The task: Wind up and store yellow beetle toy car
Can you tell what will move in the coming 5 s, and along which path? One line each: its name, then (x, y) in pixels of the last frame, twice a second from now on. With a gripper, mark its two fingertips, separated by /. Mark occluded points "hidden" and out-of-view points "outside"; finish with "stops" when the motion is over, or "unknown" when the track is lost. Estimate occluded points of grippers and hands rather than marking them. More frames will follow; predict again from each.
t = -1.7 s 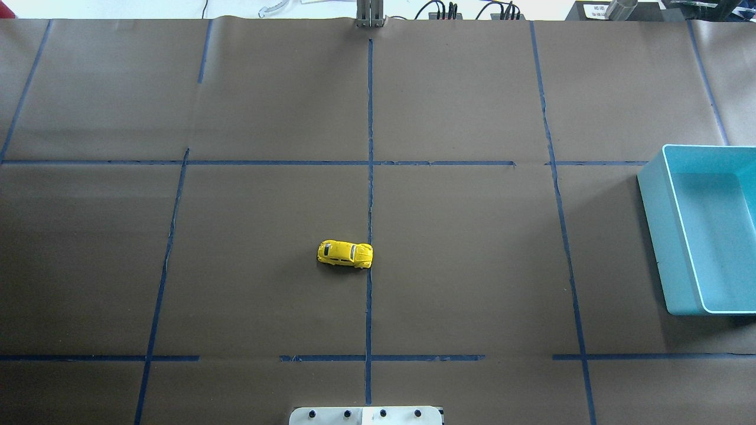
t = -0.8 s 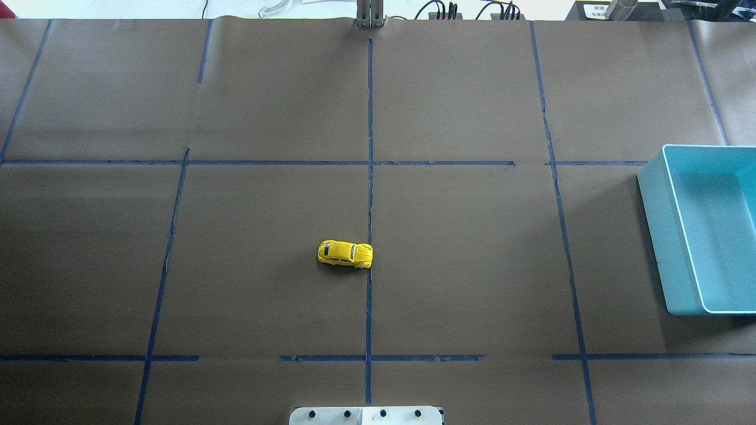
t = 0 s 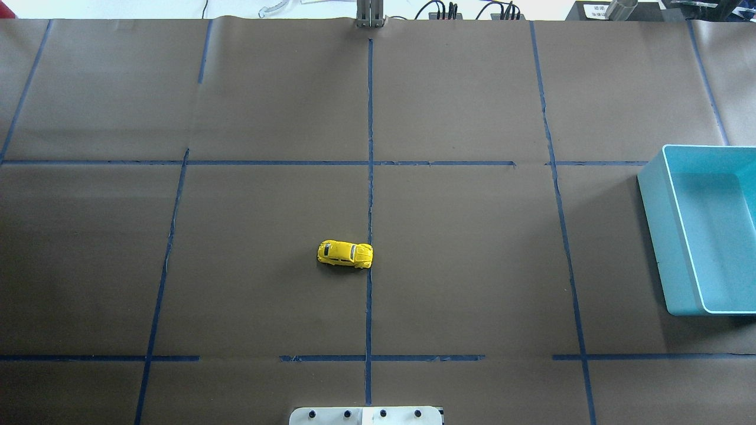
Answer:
yellow beetle toy car: (345, 254) (345, 254) (345, 254) (345, 254) (345, 254) hidden hidden hidden hidden hidden (368, 205)
robot's left gripper: outside (78, 147)/(102, 175) (236, 174)/(249, 210) (343, 186)/(355, 227) (374, 203)/(378, 249) (375, 214)/(366, 260) (372, 221)/(362, 264) (372, 234)/(362, 275) (367, 244)/(359, 274) (366, 233)/(361, 256) (386, 193)/(382, 216)

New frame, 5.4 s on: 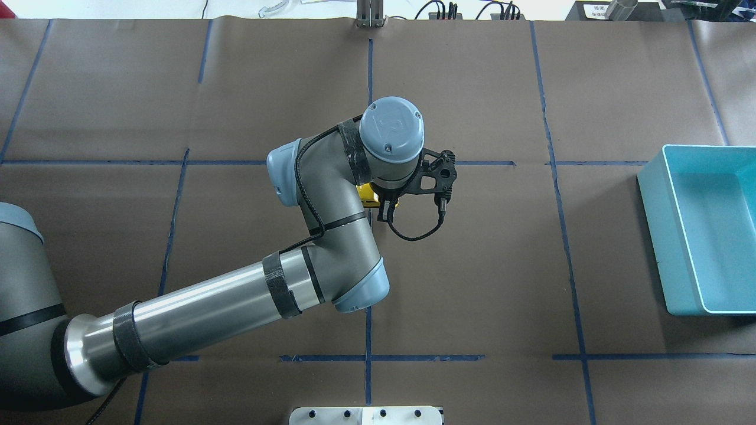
yellow beetle toy car: (373, 196) (378, 208) (378, 215) (376, 210) (375, 207) (376, 207) (372, 209) (365, 209) (353, 212) (341, 216) (328, 219)
robot's left gripper: (393, 188)/(390, 211) (395, 198)/(393, 220) (396, 207)/(394, 229) (394, 200)/(392, 222) (391, 196)/(390, 218) (393, 196)/(392, 218) (390, 197)/(390, 219) (384, 198)/(384, 219) (374, 202)/(374, 223) (363, 206)/(362, 228) (350, 210)/(349, 231)

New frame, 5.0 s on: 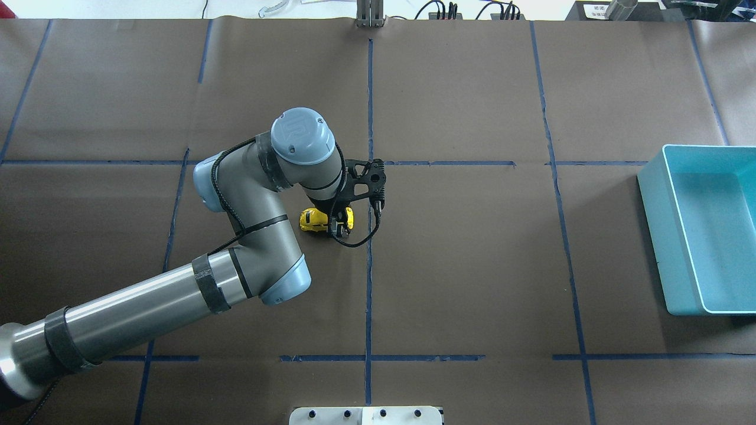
yellow beetle toy car: (327, 220) (319, 221) (311, 222) (425, 225) (541, 227) (622, 229) stops
robot's left gripper: (349, 210)/(348, 231) (336, 212)/(334, 234) (331, 214)/(329, 235) (332, 205)/(326, 242) (331, 204)/(325, 243) (328, 201)/(322, 240) (309, 186)/(305, 224) (257, 176)/(256, 214) (149, 173)/(152, 213) (16, 177)/(29, 216) outside
robot's right gripper: outside outside outside outside outside outside outside outside outside (714, 204)/(743, 177) (665, 220)/(677, 180)

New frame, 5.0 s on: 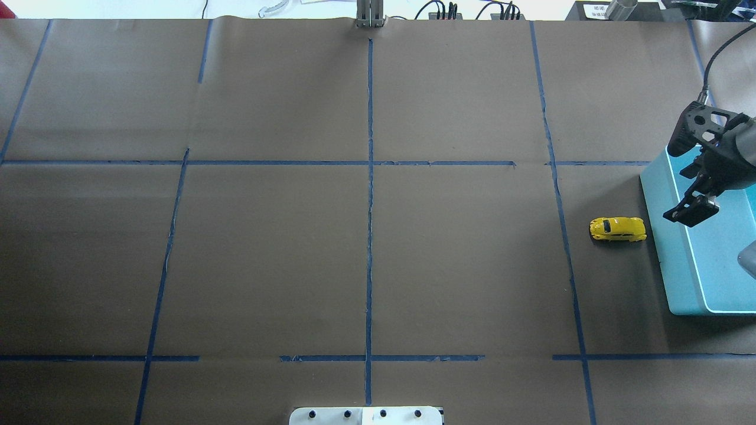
yellow beetle toy car: (618, 229) (618, 229) (618, 229) (618, 229) (617, 228) (616, 226) (672, 224) (714, 224) (717, 229) stops
robot's right gripper: (664, 220)/(675, 180) (644, 243)/(645, 199) (639, 251)/(634, 208) (629, 253)/(623, 212) (624, 251)/(618, 212) (619, 237)/(616, 218) (649, 231)/(646, 209) (735, 240)/(730, 217) outside (741, 251)/(737, 231) (714, 244)/(711, 224)

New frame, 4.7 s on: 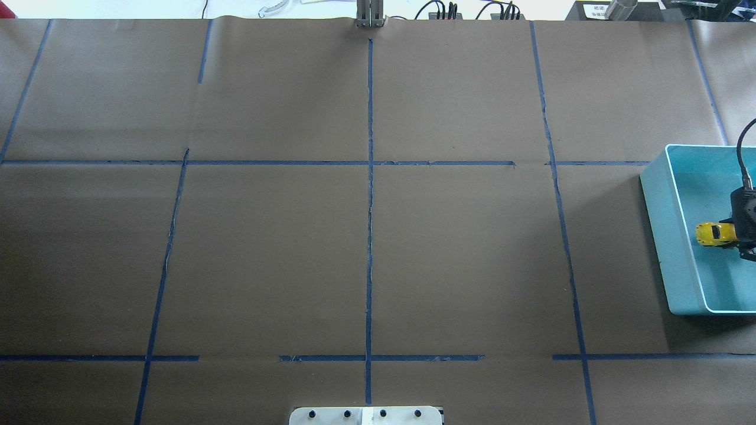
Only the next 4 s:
robot's right gripper: (725, 247)/(722, 226) (712, 245)/(709, 225) (711, 249)/(707, 227) (721, 259)/(712, 217) outside outside outside outside outside

